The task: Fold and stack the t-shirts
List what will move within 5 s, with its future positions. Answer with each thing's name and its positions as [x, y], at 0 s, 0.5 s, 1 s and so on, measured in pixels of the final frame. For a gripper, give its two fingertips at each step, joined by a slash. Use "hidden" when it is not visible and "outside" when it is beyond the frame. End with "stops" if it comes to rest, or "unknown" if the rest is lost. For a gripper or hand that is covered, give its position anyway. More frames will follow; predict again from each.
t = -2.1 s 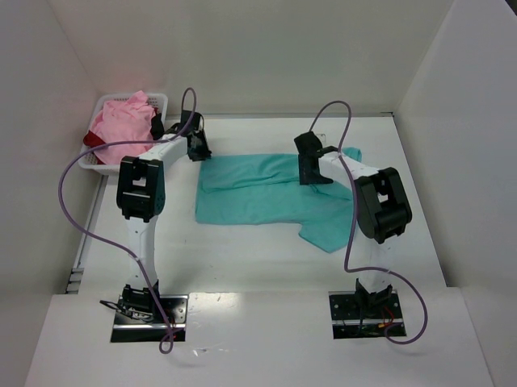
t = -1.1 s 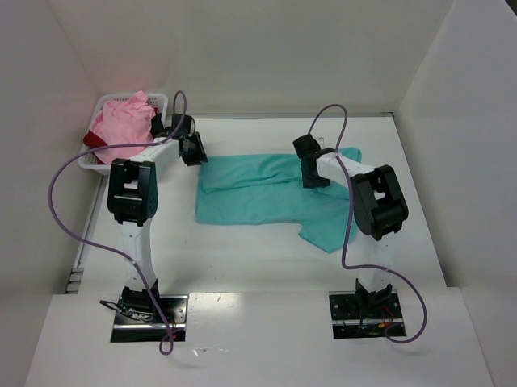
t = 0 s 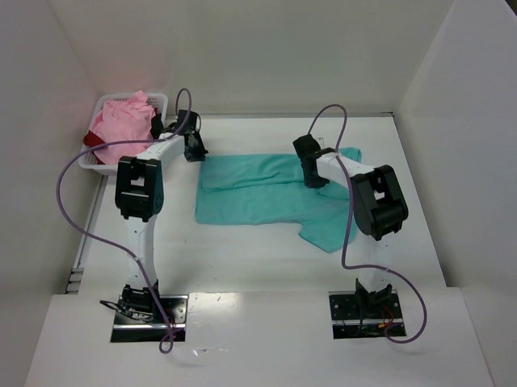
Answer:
teal t-shirt: [284, 195] [284, 195] [284, 195] [284, 195] [285, 195] [286, 194] [288, 193] [288, 193] [288, 193] [289, 186] [291, 180]
robot's left gripper: [203, 159]/[203, 159] [203, 157]/[204, 157] [203, 156]/[206, 155] [209, 153]/[221, 150] [210, 158]/[213, 157] [209, 158]/[211, 158] [204, 154]/[209, 152] [219, 155]/[220, 155] [218, 165]/[218, 165] [219, 157]/[219, 157] [221, 143]/[221, 143]
robot's right gripper: [318, 186]/[319, 186] [316, 192]/[316, 192] [308, 185]/[330, 184] [346, 145]/[365, 152] [348, 159]/[359, 162] [364, 161]/[369, 163] [353, 153]/[369, 159] [355, 147]/[356, 147] [353, 158]/[353, 158] [354, 149]/[354, 149] [353, 140]/[353, 140]

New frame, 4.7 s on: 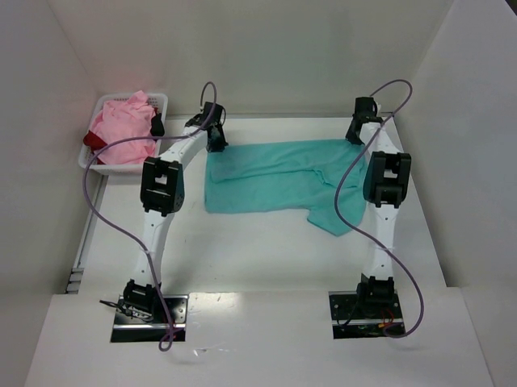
robot's left gripper: [221, 151]/[221, 151] [219, 141]/[219, 141] [218, 117]/[218, 117] [182, 107]/[182, 107] [182, 160]/[199, 158] [194, 188]/[215, 182] [201, 194]/[220, 185] [196, 191]/[214, 181] [200, 189]/[219, 179] stops
robot's right gripper: [353, 142]/[354, 142] [353, 140]/[353, 140] [363, 120]/[368, 122] [365, 120]/[377, 125] [356, 135]/[381, 146] [352, 169]/[376, 183] [344, 197]/[367, 211] [342, 203]/[365, 216] [339, 207]/[361, 219] [347, 215]/[356, 220] [353, 215]/[353, 215]

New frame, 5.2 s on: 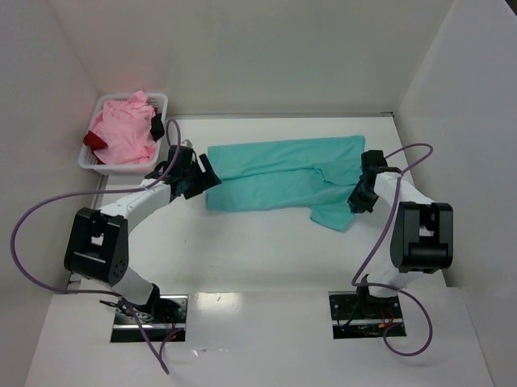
teal t-shirt: [291, 178] [291, 177] [291, 177] [291, 177] [290, 173] [288, 166] [287, 161] stops
robot's left gripper: [202, 191]/[220, 182] [204, 204]/[219, 197] [208, 202]/[217, 198] [212, 205]/[212, 204] [210, 193]/[210, 193] [215, 164]/[215, 164] [209, 159]/[209, 159] [208, 152]/[208, 152] [204, 157]/[205, 156] [200, 144]/[215, 138] [263, 145]/[279, 145]
robot's right gripper: [353, 212]/[353, 212] [353, 208]/[353, 208] [352, 207]/[353, 207] [353, 205]/[353, 205] [355, 192]/[355, 192] [354, 162]/[354, 162] [349, 153]/[349, 153] [347, 141]/[347, 141] [343, 147]/[346, 149] [338, 144]/[351, 152] [340, 156]/[349, 161]

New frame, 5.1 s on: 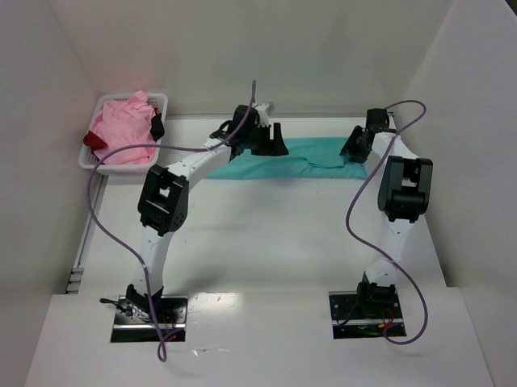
robot's left gripper: [272, 152]/[287, 152] [277, 155]/[291, 153] [278, 156]/[292, 154] [273, 161]/[288, 159] [263, 167]/[277, 165] [262, 167]/[276, 165] [261, 167]/[274, 165] [260, 167]/[275, 165] stops
robot's right gripper: [341, 154]/[349, 160] [340, 154]/[345, 158] [338, 164]/[343, 167] [338, 149]/[339, 149] [334, 135]/[339, 139] [333, 135]/[344, 145] [334, 158]/[336, 159] [324, 168]/[326, 169] [324, 154]/[327, 155] [322, 137]/[325, 139] [321, 153]/[325, 154]

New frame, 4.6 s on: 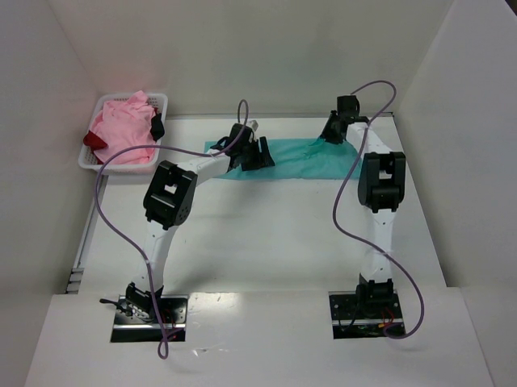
robot's left gripper: [258, 168]/[273, 165] [256, 167]/[271, 164] [254, 166]/[269, 163] [241, 160]/[259, 156] [208, 153]/[229, 148] [202, 166]/[223, 161] [196, 177]/[217, 172] [198, 171]/[216, 166] [208, 167]/[213, 165] [207, 177]/[211, 177] [194, 183]/[212, 180]
robot's right gripper: [322, 138]/[326, 140] [320, 154]/[324, 155] [308, 142]/[311, 143] [311, 134]/[319, 138] [324, 151]/[330, 154] [323, 157]/[330, 160] [325, 159]/[332, 162] [340, 168]/[341, 169] [343, 173]/[344, 173] [346, 173]/[347, 174] [350, 173]/[351, 174]

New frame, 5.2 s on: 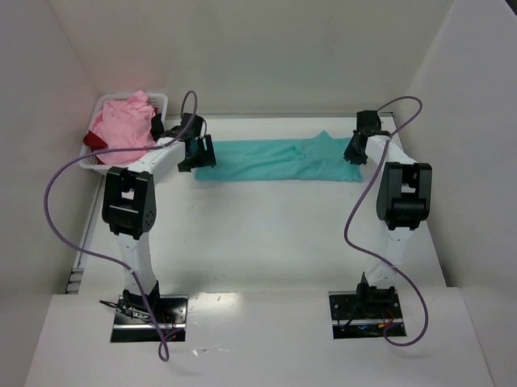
teal t-shirt: [280, 159] [280, 159] [280, 159] [281, 156] [279, 162] [277, 177] [283, 196] [282, 196] [287, 197] [284, 196] [279, 197]
robot's left gripper: [192, 171]/[212, 166] [215, 157]/[215, 157] [214, 163]/[214, 163] [215, 168]/[215, 168] [228, 191]/[228, 191] [246, 219]/[246, 219] [263, 252]/[263, 252] [268, 251]/[268, 251] [280, 253]/[280, 253] [289, 252]/[289, 252] [294, 255]/[294, 255]
robot's right gripper: [348, 161]/[351, 162] [341, 153]/[342, 153] [337, 157]/[337, 157] [333, 156]/[333, 156] [326, 143]/[326, 143] [309, 139]/[309, 139] [324, 134]/[327, 135] [323, 167]/[323, 167] [317, 154]/[317, 154] [299, 146]/[299, 146] [281, 147]/[281, 147]

